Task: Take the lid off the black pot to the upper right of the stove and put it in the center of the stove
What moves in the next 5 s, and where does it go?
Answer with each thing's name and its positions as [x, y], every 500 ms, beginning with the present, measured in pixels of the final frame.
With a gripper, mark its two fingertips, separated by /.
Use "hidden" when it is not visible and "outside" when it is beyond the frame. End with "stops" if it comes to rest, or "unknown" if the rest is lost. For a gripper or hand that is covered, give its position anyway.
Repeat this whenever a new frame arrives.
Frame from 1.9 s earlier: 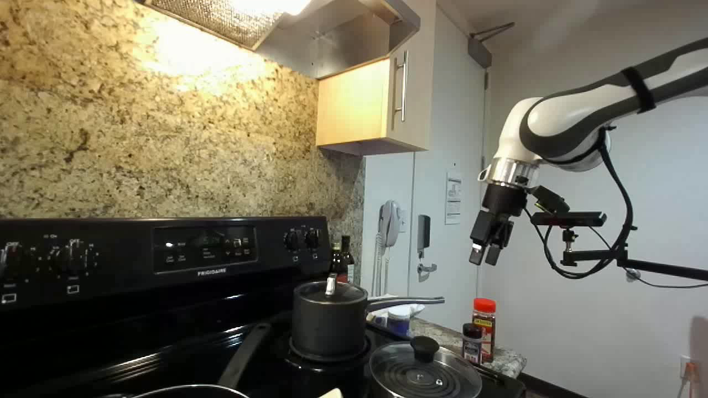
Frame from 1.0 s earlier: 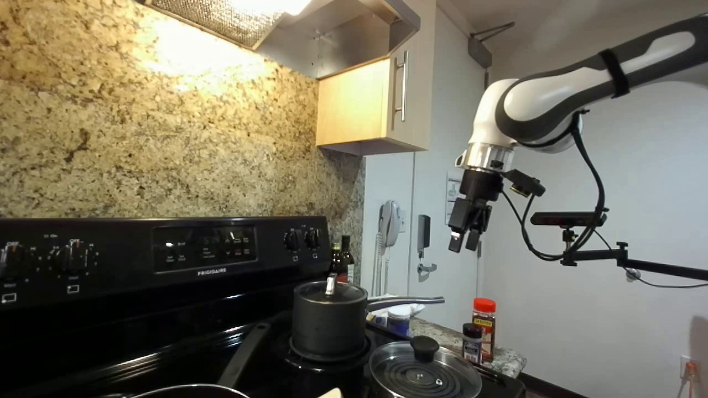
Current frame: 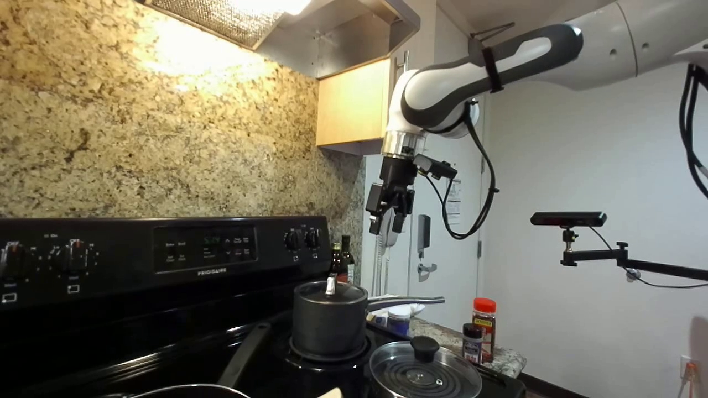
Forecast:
gripper: [396, 232]/[375, 234] [399, 236]/[369, 235] [388, 248]/[349, 244] [389, 248]/[350, 244] [371, 240]/[332, 237] [355, 259]/[319, 259] [348, 267]/[313, 266] [339, 270]/[304, 266] [343, 271]/[309, 267] stops

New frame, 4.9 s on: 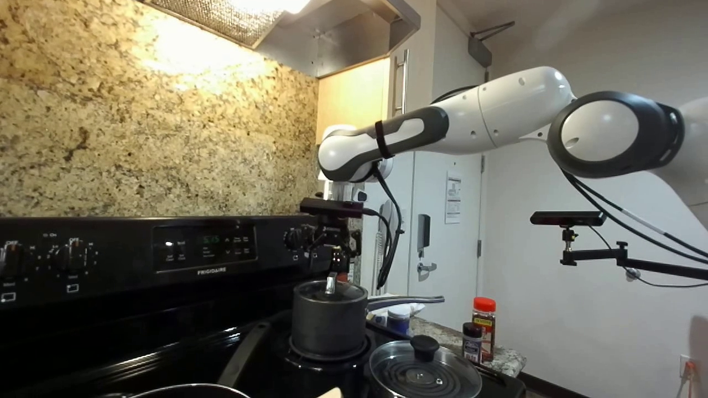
glass lid with metal handle: [331, 292] [331, 292] [331, 292] [331, 291] [330, 288] [329, 282] [332, 280] [337, 283] [345, 303] [346, 309] [333, 341]
gripper: [347, 272]/[313, 268] [347, 279]/[313, 275] [345, 286]/[318, 283] [339, 285]/[328, 284] [337, 284]/[329, 284] [336, 276]/[328, 274] [334, 265]/[326, 264] [342, 271]/[333, 270] [351, 292]/[341, 292] [351, 297]/[342, 298] [342, 328]/[332, 329]

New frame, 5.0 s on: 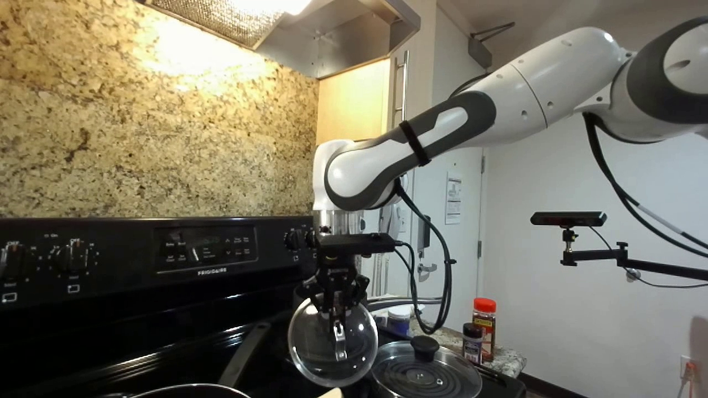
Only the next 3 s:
glass lid with metal handle: [333, 341] [332, 366] [331, 387] [331, 396] stops
gripper: [342, 328]/[332, 329] [337, 353]/[328, 355] [339, 386]/[329, 390] outside [345, 392]/outside [349, 361]/[307, 379] [364, 342]/[323, 354]

